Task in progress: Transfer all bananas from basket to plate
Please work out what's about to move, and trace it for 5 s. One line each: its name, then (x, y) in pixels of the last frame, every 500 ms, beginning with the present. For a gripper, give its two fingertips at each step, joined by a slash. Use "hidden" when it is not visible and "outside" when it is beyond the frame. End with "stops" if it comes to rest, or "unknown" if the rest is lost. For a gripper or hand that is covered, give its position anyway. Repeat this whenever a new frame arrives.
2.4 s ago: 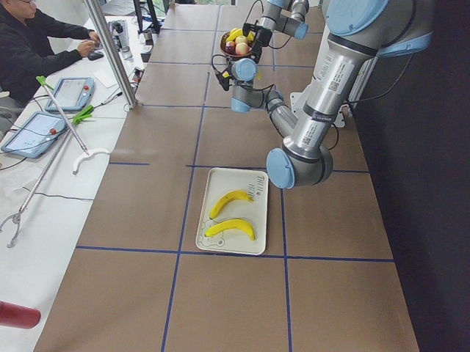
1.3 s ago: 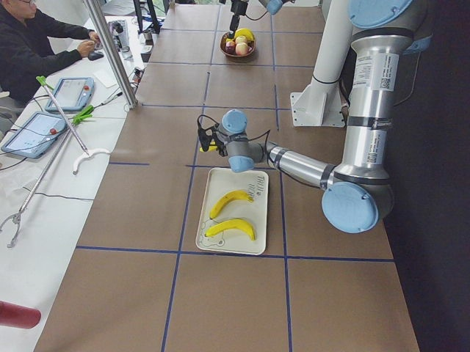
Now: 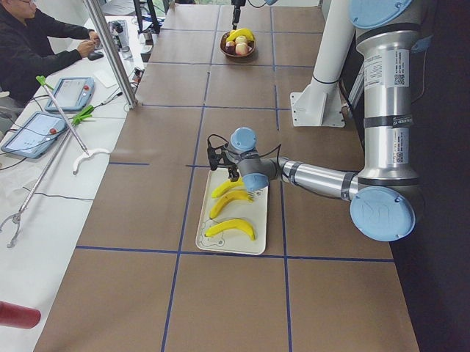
yellow banana: (240, 34) (240, 34) (240, 34) (240, 34) (240, 34) (239, 34) (232, 34) (225, 34) (224, 46) (230, 67) (237, 79)
robot's left gripper: (229, 176)/(225, 157) (227, 157)/(223, 138) (226, 151)/(221, 133) (225, 150)/(220, 132) (224, 149)/(219, 131) (222, 148)/(217, 130) (220, 147)/(216, 129) (219, 142)/(215, 124) (217, 123)/(211, 105) (220, 97)/(212, 80) (232, 86)/(223, 70)
robot's right gripper: (233, 29)/(233, 24) (244, 26)/(242, 20) (246, 30)/(246, 25) (243, 33)/(245, 28) (242, 34)/(244, 30) (241, 32)/(242, 30) (237, 20)/(237, 19) (226, 28)/(227, 27) (228, 54)/(229, 54) (241, 74)/(241, 74) (246, 78)/(246, 77)

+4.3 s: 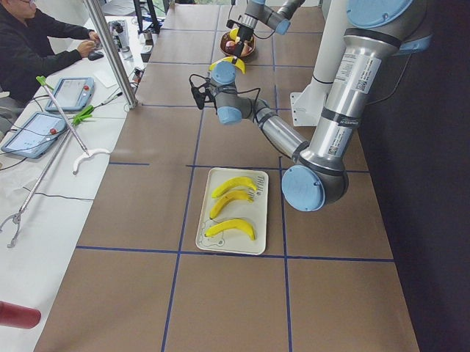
yellow banana: (228, 64) (235, 75) (239, 79) (242, 78) (241, 80) (235, 89) (228, 98) (227, 128) (229, 170) (235, 185) (240, 201)
robot's left gripper: (218, 104)/(210, 87) (228, 88)/(219, 71) (235, 87)/(226, 71) (239, 86)/(230, 71) (235, 82)/(230, 74) (230, 82)/(227, 76) (226, 91)/(222, 85) (220, 131)/(218, 125) (225, 177)/(223, 169) (222, 199)/(221, 191) (222, 207)/(219, 192)
robot's right gripper: (236, 70)/(237, 69) (245, 78)/(245, 77) (246, 78)/(246, 77) (246, 77)/(246, 76) (247, 77)/(247, 76) (250, 73)/(249, 73) (248, 64)/(248, 65) (234, 48)/(235, 48) (230, 43)/(230, 41) stops

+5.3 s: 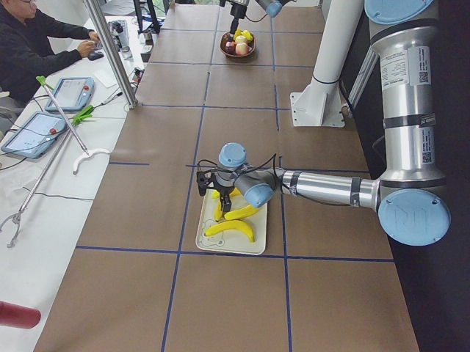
robot's left gripper: (222, 209)/(219, 189) (218, 207)/(216, 187) (203, 224)/(207, 203) (195, 258)/(203, 232) (208, 270)/(212, 241) (207, 267)/(211, 239) stops
robot's right gripper: (229, 41)/(229, 39) (221, 30)/(221, 28) (219, 13)/(217, 8) outside outside outside outside outside outside stops

